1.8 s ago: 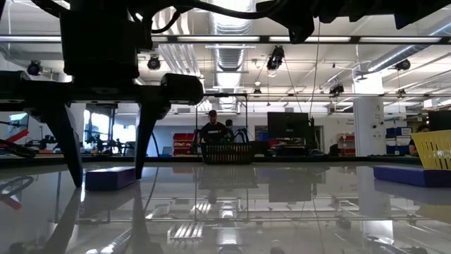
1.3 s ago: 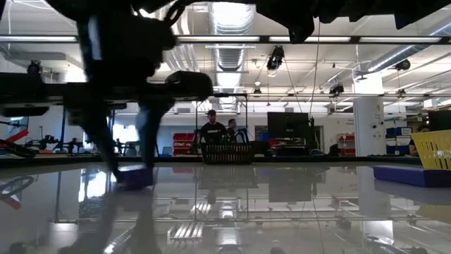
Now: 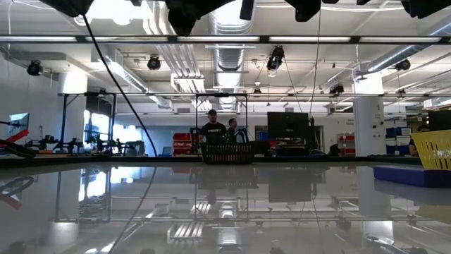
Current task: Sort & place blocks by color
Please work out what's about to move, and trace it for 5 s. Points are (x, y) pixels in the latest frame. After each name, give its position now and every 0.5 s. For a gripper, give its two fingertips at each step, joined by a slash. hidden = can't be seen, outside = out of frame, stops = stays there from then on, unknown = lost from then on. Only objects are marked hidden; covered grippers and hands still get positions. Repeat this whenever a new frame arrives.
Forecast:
purple block: (247, 6) (273, 1) (272, 6) (273, 6) (320, 41) (383, 83) hidden hidden hidden hidden hidden
robot's left gripper: outside outside outside outside (248, 28)/(260, 7) (234, 38)/(245, 18) (233, 39)/(244, 19) (231, 38)/(241, 21) (225, 11)/outside (222, 16)/(228, 8) (214, 16)/(218, 8)
robot's right gripper: outside outside outside outside (276, 16)/(274, 24) (413, 93)/(414, 94) outside (430, 101)/(434, 105) (359, 74)/(372, 90) (352, 112)/(366, 116) (360, 121)/(373, 122)

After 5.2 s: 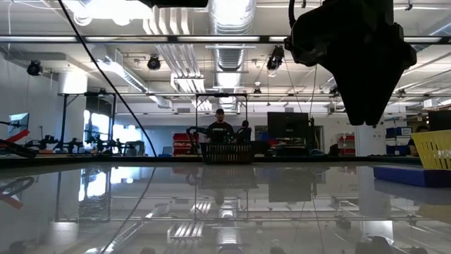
blue block: (416, 176) (416, 176) (415, 165) (415, 145) (414, 126) (431, 99) hidden hidden hidden hidden hidden
robot's left gripper: (206, 4)/outside outside outside outside outside (181, 2)/outside (182, 2)/outside (182, 1)/outside (181, 6)/outside (181, 4)/outside (175, 11)/(173, 0)
robot's right gripper: (360, 121)/(373, 122) (391, 146)/(408, 142) (397, 174)/(418, 168) (398, 181)/(410, 178) (389, 155)/(392, 155) (434, 86)/(438, 86) outside outside (354, 92)/(360, 97) (260, 72)/(260, 74) (259, 51)/(259, 51)

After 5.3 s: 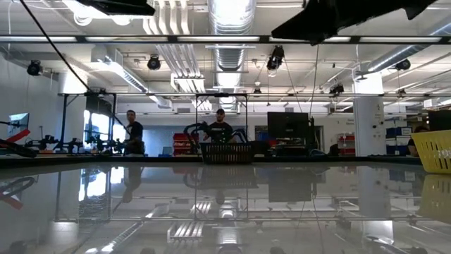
robot's left gripper: (154, 11)/(147, 2) (119, 28)/(117, 26) (99, 28)/(99, 28) (99, 28)/(98, 27) (102, 46)/(102, 45) stops
robot's right gripper: (272, 34)/(272, 34) (299, 31)/(299, 31) (322, 39)/(322, 39) (343, 49)/(343, 49) (350, 59)/(350, 59) (349, 67)/(349, 67) (350, 85)/(350, 85) stops

